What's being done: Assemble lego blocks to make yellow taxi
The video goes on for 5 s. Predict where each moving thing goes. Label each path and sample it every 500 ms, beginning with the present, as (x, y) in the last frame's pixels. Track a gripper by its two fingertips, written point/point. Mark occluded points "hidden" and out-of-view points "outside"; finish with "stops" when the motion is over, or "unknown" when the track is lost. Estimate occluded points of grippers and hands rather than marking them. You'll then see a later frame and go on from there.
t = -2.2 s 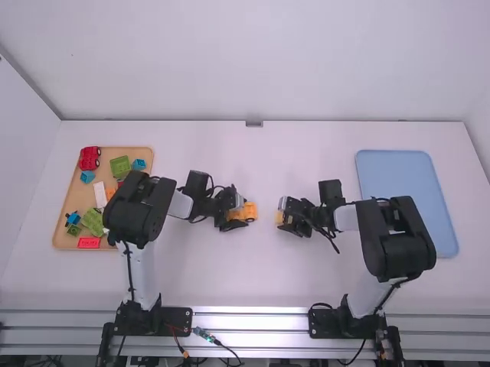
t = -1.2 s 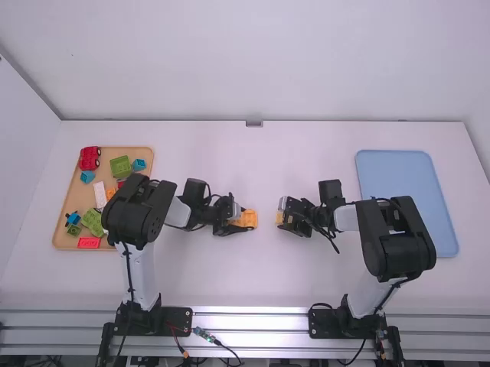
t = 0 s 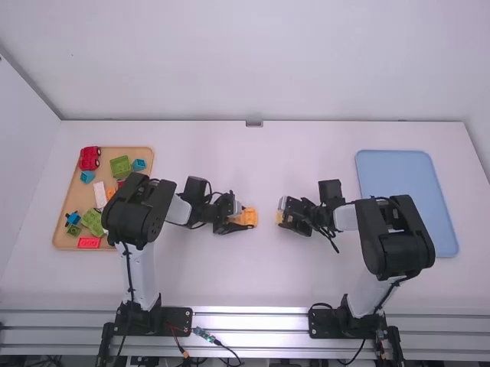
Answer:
light yellow brick: (283, 218) (281, 218) (280, 217) (273, 216) (264, 214) (256, 215) (253, 215) stops
robot's right gripper: (280, 224)/(282, 211) (282, 221)/(284, 211) (279, 221)/(280, 213) (271, 219)/(272, 211) (264, 217)/(265, 209) (255, 216)/(255, 208) (252, 220)/(253, 212) (251, 218)/(252, 210) (251, 217)/(251, 209) (251, 221)/(251, 205) (249, 220)/(249, 209)

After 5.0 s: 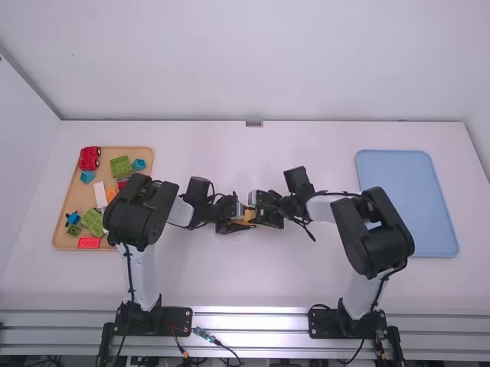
robot's right gripper: (249, 220)/(249, 209) (252, 211)/(252, 211) (249, 213)/(249, 213) (249, 214)/(249, 214) (250, 214)/(250, 214) (253, 214)/(253, 214) (252, 212)/(252, 212) (252, 212)/(252, 212) (253, 211)/(253, 208) (270, 202)/(271, 192) (279, 199)/(289, 172)

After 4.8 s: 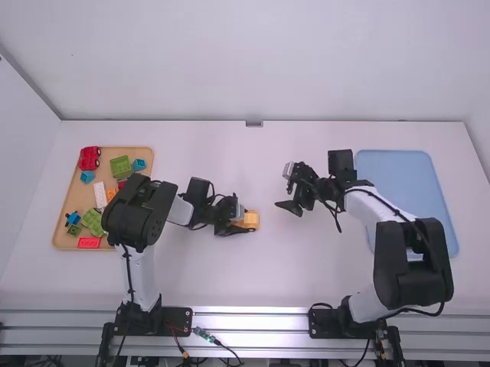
robot's left gripper: (248, 214)/(248, 230) (256, 212)/(254, 239) (233, 195)/(236, 223) (129, 167)/(159, 174) (98, 186)/(126, 171) (106, 202)/(128, 179) (116, 210)/(131, 183) (117, 206)/(128, 183) (119, 206)/(128, 186) (125, 209)/(134, 190) (124, 211)/(132, 195)
robot's right gripper: (276, 203)/(283, 174) (278, 200)/(289, 173) (276, 196)/(289, 171) (276, 190)/(293, 168) (277, 184)/(296, 162) stops

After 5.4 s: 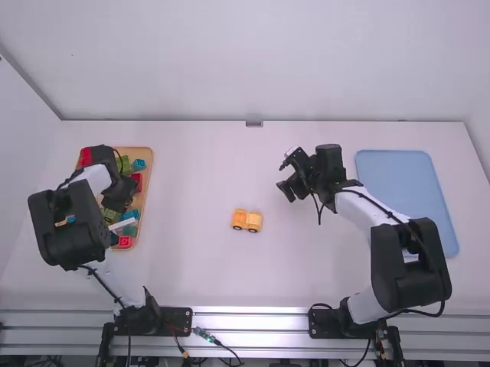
light yellow brick: (126, 200) hidden hidden hidden hidden hidden hidden hidden (211, 214) stops
robot's left gripper: (124, 209)/(132, 193) (126, 210)/(132, 197) (127, 210)/(130, 201) (124, 205)/(127, 198) (131, 199)/(133, 191) (186, 204)/(188, 197) (204, 218)/(206, 210) (209, 221)/(210, 213) (204, 230)/(214, 205) (184, 189)/(204, 165) (183, 158)/(215, 155)
robot's right gripper: (278, 183)/(299, 164) (278, 183)/(299, 164) (278, 184)/(299, 164) (278, 184)/(299, 164) (278, 182)/(299, 162) (278, 182)/(299, 162) (278, 182)/(299, 162) (278, 182)/(299, 162) (278, 182)/(299, 163) (278, 180)/(299, 161) (276, 193)/(296, 172)

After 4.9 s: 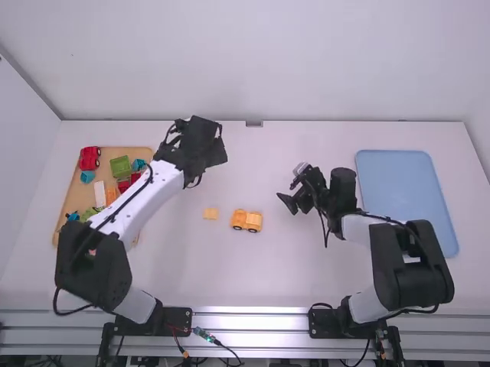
robot's left gripper: (185, 157)/(215, 147) (189, 176)/(212, 198) (201, 191)/(207, 220) (214, 191)/(211, 221) (215, 195)/(214, 225) (214, 197)/(214, 226) (212, 201)/(212, 226) (212, 201)/(213, 225) (212, 202)/(213, 225) (212, 201)/(213, 222) (213, 208)/(214, 227)
robot's right gripper: (278, 192)/(298, 171) (265, 204)/(281, 180) (250, 217)/(261, 190) (248, 229)/(256, 202) (243, 232)/(251, 205) (246, 230)/(249, 212) (250, 230)/(251, 213) (248, 238)/(250, 210) (242, 232)/(245, 205) (244, 229)/(246, 213) (244, 229)/(246, 213)

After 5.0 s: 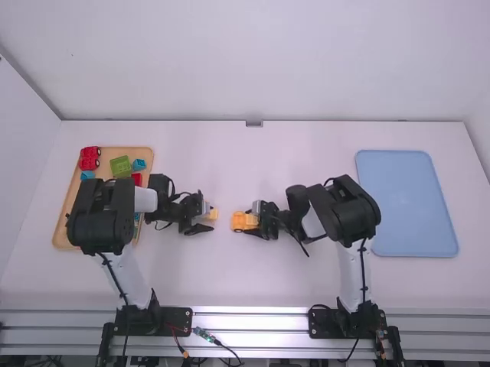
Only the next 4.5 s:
light yellow brick: (211, 214) (211, 215) (212, 214) (212, 214) (213, 213) (213, 214) (222, 212) (232, 210) (234, 215) (236, 219)
robot's left gripper: (213, 208)/(214, 227) (214, 204)/(213, 222) (214, 207)/(214, 223) (214, 206)/(214, 220) (214, 208)/(215, 219) (216, 209)/(216, 217) (219, 203)/(219, 210) (232, 205)/(233, 214) (235, 210)/(236, 219) (237, 217)/(238, 225)

